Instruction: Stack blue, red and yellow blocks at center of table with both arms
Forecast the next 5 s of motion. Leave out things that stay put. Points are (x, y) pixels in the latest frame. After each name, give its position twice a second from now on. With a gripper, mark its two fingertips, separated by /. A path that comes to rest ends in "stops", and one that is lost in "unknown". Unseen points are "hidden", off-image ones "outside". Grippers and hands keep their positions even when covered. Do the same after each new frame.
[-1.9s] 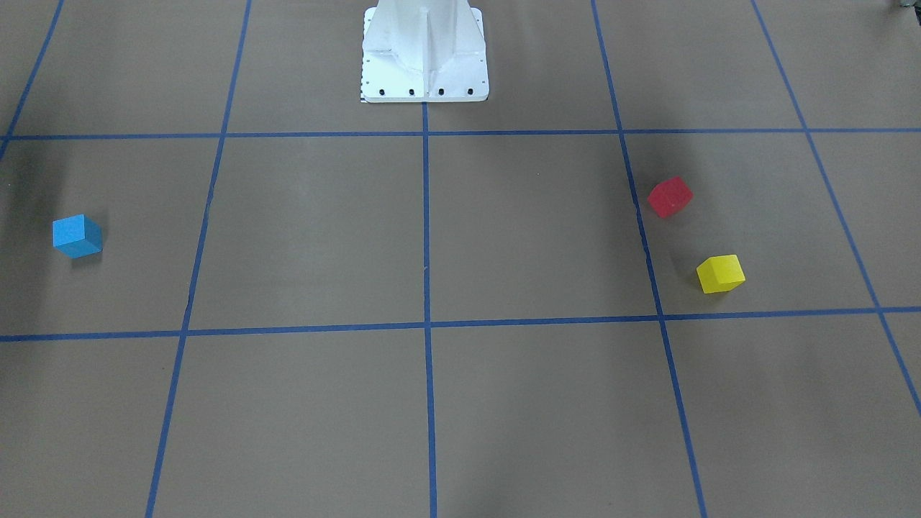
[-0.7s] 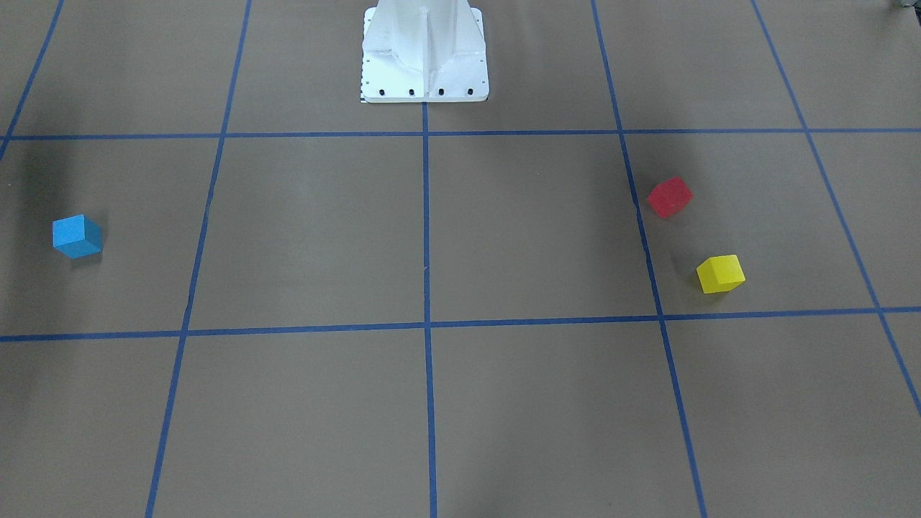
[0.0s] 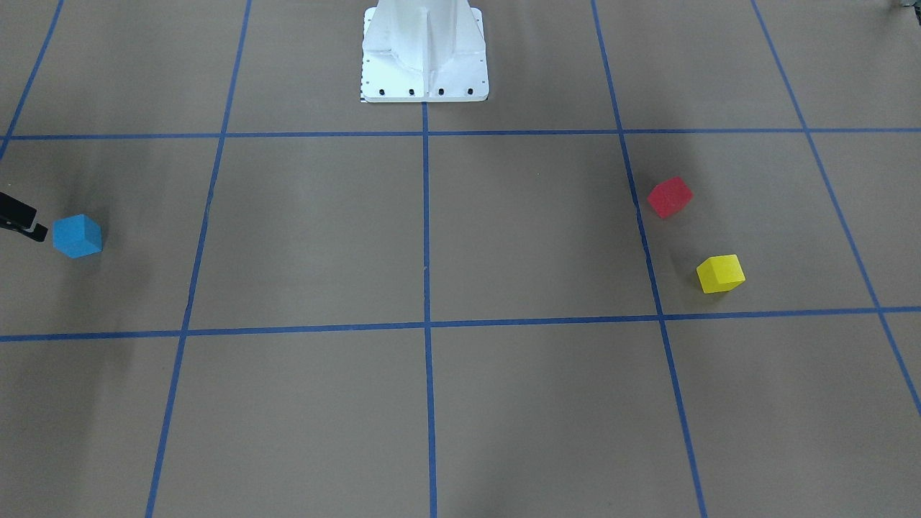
blue block: (76, 236) (76, 236) (76, 236) (78, 239) (85, 247) (139, 264) (228, 267) (325, 260) (422, 252) stops
robot's left gripper: outside outside outside outside outside outside outside outside outside/(920, 189) outside (899, 224)/(839, 219)
robot's right gripper: (40, 238)/outside (78, 225)/(22, 231) (96, 223)/(40, 233) (92, 227)/(39, 238) (94, 236)/(63, 244) (162, 261)/(129, 270) (335, 249)/(302, 256) (418, 244)/(389, 248) (442, 249)/(413, 250) (453, 249)/(404, 251) (406, 272)/(351, 272)

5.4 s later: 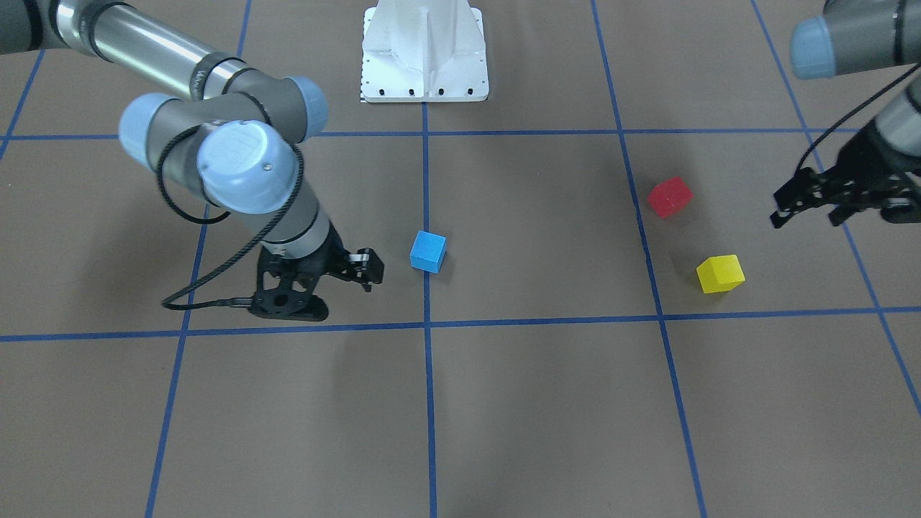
red block: (669, 197) (669, 197) (669, 197) (669, 197) (669, 197) (620, 199) (549, 202) (477, 230) (454, 233) (433, 236) (425, 235)
robot's left gripper: (777, 220)/(726, 225) (704, 202)/(660, 211) (700, 194)/(658, 203) (693, 192)/(651, 201) (684, 195)/(656, 202) (662, 187)/(635, 193) (567, 195)/(535, 197) (493, 230)/(461, 225) (463, 245)/(433, 237) (450, 237)/(421, 229) (441, 238)/(412, 229)
robot's right gripper: (323, 294)/(265, 293) (251, 305)/(190, 306) (242, 305)/(181, 307) (238, 305)/(177, 306) (236, 305)/(175, 306) (234, 304)/(173, 305) (232, 303)/(170, 305) stops

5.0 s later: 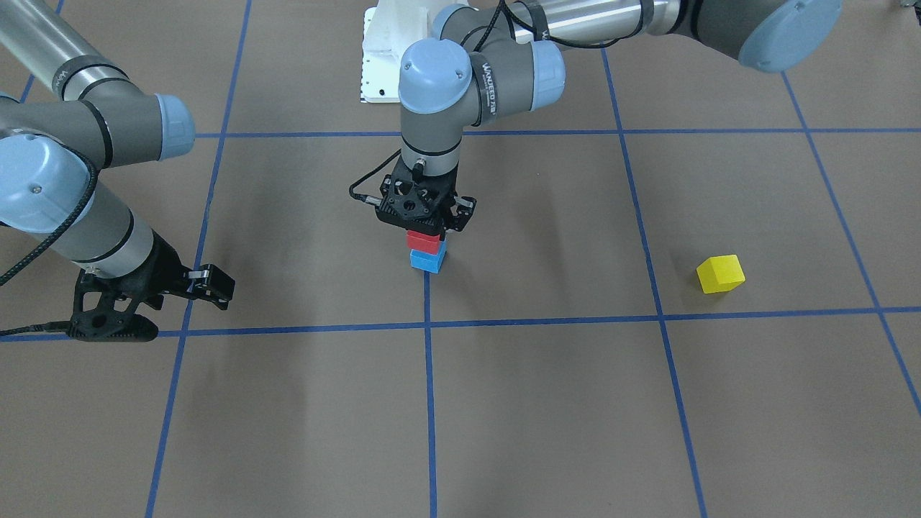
robot's left gripper: (441, 238)/(412, 229) (441, 240)/(412, 232) (442, 242)/(413, 233) (444, 243)/(410, 233) (449, 243)/(398, 229) (506, 239)/(447, 226) (668, 237)/(610, 235) (743, 252)/(690, 253) (750, 271)/(701, 273) (754, 276)/(705, 280) (745, 278)/(697, 281)

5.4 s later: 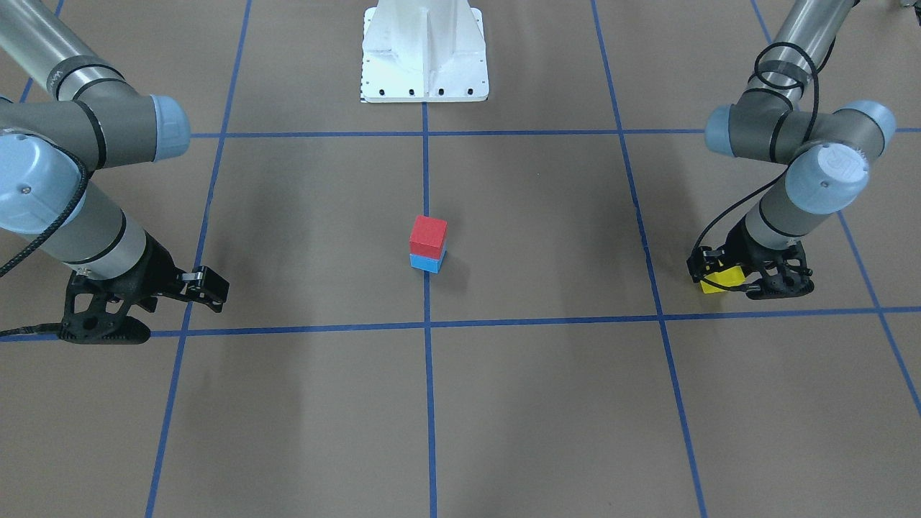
yellow block: (721, 275) (702, 275) (674, 273) (586, 253) (498, 234) (425, 218) (426, 225) (429, 226) (426, 223) stops
robot's left gripper: (740, 276)/(695, 279) (736, 276)/(707, 277) (690, 277)/(657, 277) (555, 248)/(520, 245) (461, 215)/(428, 211) (441, 224)/(409, 220) (444, 230)/(413, 226) (447, 231)/(416, 226) (444, 228)/(413, 223) (441, 225)/(404, 218) (451, 222)/(398, 210)
robot's right gripper: (220, 307)/(158, 308) (221, 307)/(159, 307) (221, 306)/(160, 307) (210, 309)/(147, 311) (119, 311)/(52, 317) (11, 304)/outside outside outside outside stops

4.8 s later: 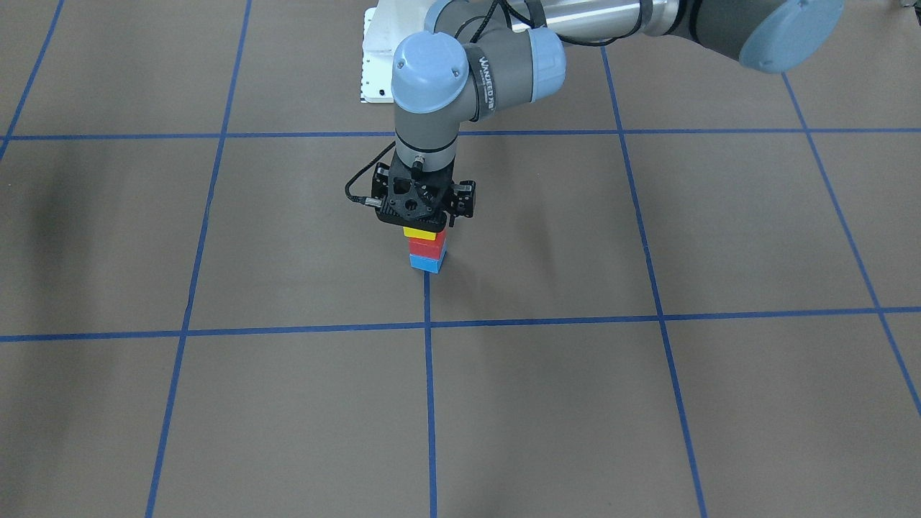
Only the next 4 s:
robot's left gripper: (449, 223)/(397, 212) (492, 210)/(432, 199) (732, 204)/(668, 194) outside/(905, 208) outside outside outside stops

